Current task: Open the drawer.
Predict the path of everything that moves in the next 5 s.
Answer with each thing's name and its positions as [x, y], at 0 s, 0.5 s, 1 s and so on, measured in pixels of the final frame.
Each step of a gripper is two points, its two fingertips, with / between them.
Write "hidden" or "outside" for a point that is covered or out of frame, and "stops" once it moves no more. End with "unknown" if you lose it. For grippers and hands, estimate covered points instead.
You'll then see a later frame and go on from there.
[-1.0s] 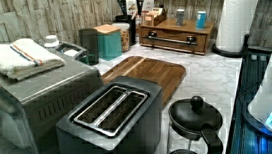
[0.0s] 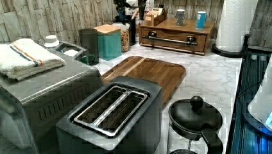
robot gripper: [123, 20]/[141, 17] [138, 26]/[149, 22] [148, 24]/[158, 19] [155, 25]/[163, 20] [156, 30]/[164, 23] [156, 34]/[164, 27] [157, 38]/[164, 31] [160, 43]/[167, 35] [163, 49]/[170, 40] [165, 53]/[172, 45] [164, 55]/[171, 46]

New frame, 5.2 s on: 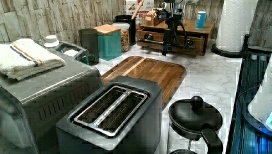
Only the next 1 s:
wooden drawer with metal handle: [173, 38] [171, 41] [167, 44]
robot gripper: [164, 55]/[170, 46] [158, 59]/[166, 50] [152, 64]/[161, 54]

